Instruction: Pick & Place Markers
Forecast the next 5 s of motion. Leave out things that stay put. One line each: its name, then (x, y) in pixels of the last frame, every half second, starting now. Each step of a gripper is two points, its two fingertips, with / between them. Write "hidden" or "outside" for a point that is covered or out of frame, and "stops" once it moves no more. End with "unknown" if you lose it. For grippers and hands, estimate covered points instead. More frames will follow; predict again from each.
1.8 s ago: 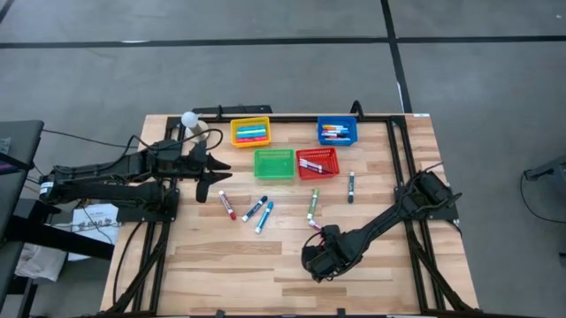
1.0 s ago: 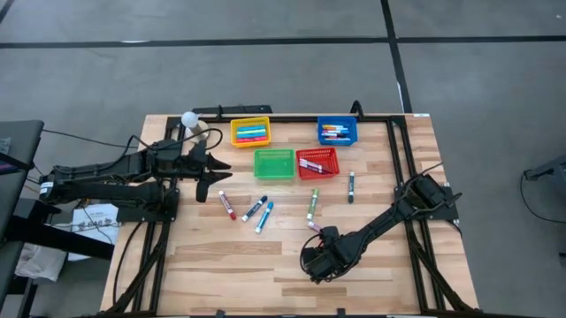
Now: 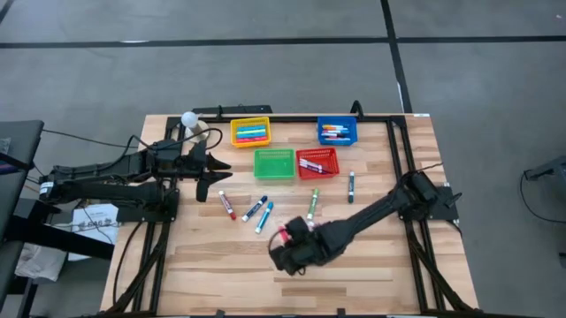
pink highlighter: (288, 241) (274, 216) (260, 190) (249, 169) (249, 169) (250, 168) (251, 165) (252, 157) (253, 145) (253, 133) (252, 133)
robot's left gripper: (232, 168)/(232, 174) (233, 172)/(233, 176) (241, 163)/(237, 170) (256, 165)/(253, 172) (257, 163)/(255, 167) (257, 163)/(256, 166) (258, 161)/(258, 163) (266, 155)/(267, 158) (278, 148)/(279, 151) (265, 132)/(266, 135) (262, 116)/(263, 119)
robot's right gripper: (289, 247)/(291, 245) (270, 198)/(272, 195) (252, 179)/(254, 176) (249, 174)/(250, 171) (249, 174)/(250, 172) (252, 185)/(254, 178) (301, 194)/(304, 187) (317, 195)/(318, 191) (340, 194)/(340, 192) (355, 185)/(355, 185) (356, 173)/(356, 173)

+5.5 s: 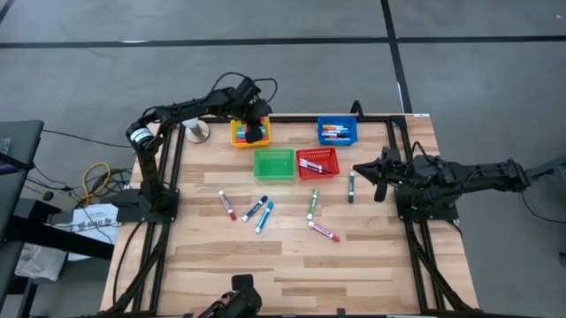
robot's left gripper: (262, 123)/(262, 126) (258, 127)/(258, 130) (258, 131)/(258, 134) (260, 128)/(261, 132) (259, 123)/(260, 130) (272, 125)/(274, 131) (266, 178)/(269, 184) (240, 201)/(246, 203) (224, 205)/(231, 205) (221, 206)/(228, 205) (226, 206)/(233, 204)

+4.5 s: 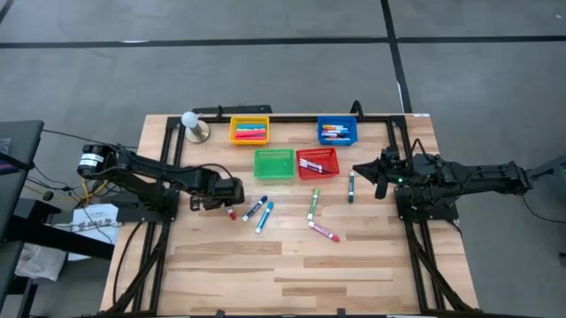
red-capped marker: (227, 205) (228, 205) (229, 199) (230, 194) (243, 173) (261, 155) (271, 154) (276, 159) (278, 161) stops
robot's left gripper: (221, 206)/(228, 205) (226, 206)/(233, 204) (225, 208)/(231, 207) (228, 200)/(232, 200) (250, 170)/(252, 172) (258, 156)/(260, 159) (280, 145)/(281, 149) (281, 157)/(282, 160) (276, 164)/(277, 167) stops

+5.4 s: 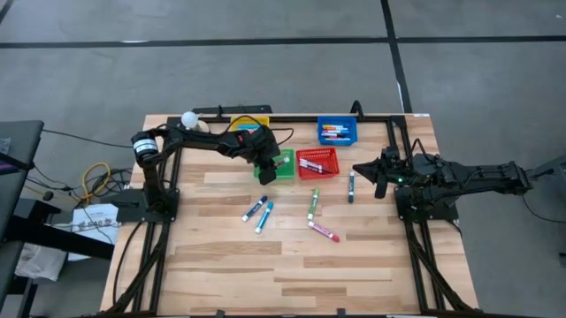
dark blue marker: (255, 208) (255, 208) (255, 208) (255, 208) (255, 208) (254, 208) (252, 202) (250, 193) (251, 181) (268, 156) (276, 147)
robot's left gripper: (275, 165)/(276, 169) (276, 163)/(277, 169) (274, 158)/(277, 166) (266, 192)/(270, 199) (259, 205)/(265, 212) (248, 208)/(254, 215) (245, 208)/(248, 212) (241, 208)/(243, 210) (243, 185)/(244, 188) (264, 159)/(266, 163) (273, 146)/(274, 150)

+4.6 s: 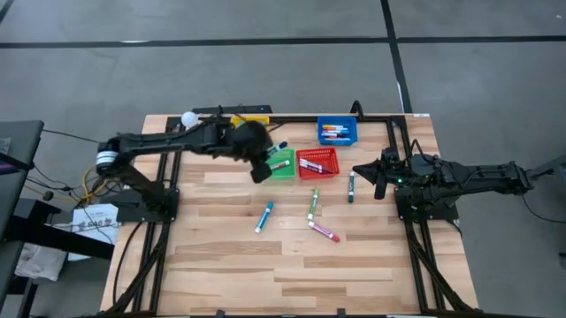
dark blue marker: (272, 151) (277, 146) (278, 155) (279, 163) (279, 164) (279, 165) (277, 168) stops
robot's left gripper: (267, 154)/(269, 157) (272, 147)/(273, 150) (272, 161)/(273, 165) (271, 165)/(272, 168) (271, 166)/(272, 169) (273, 169)/(273, 172) (273, 167)/(274, 172) (274, 158)/(276, 166) (275, 162)/(279, 171) (270, 205)/(275, 211) (259, 217)/(266, 222)

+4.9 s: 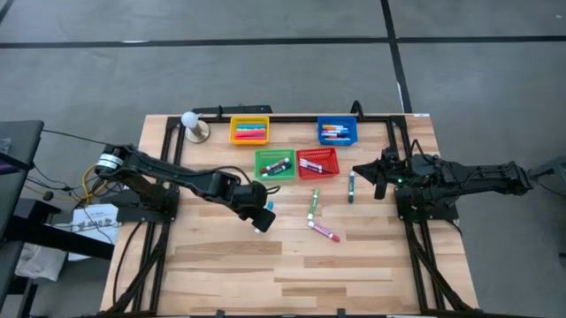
light blue marker: (264, 217) (264, 217) (262, 217) (262, 216) (265, 208) (269, 198) (280, 171) (291, 143) (286, 149) (280, 154) (277, 157)
robot's left gripper: (259, 217)/(266, 222) (261, 211)/(269, 216) (259, 217)/(266, 222) (260, 216)/(264, 219) (260, 216)/(263, 218) (271, 196)/(273, 198) (285, 163)/(287, 166) (295, 139)/(296, 142) (306, 138)/(307, 141) (286, 154)/(286, 157) (277, 159)/(278, 163)

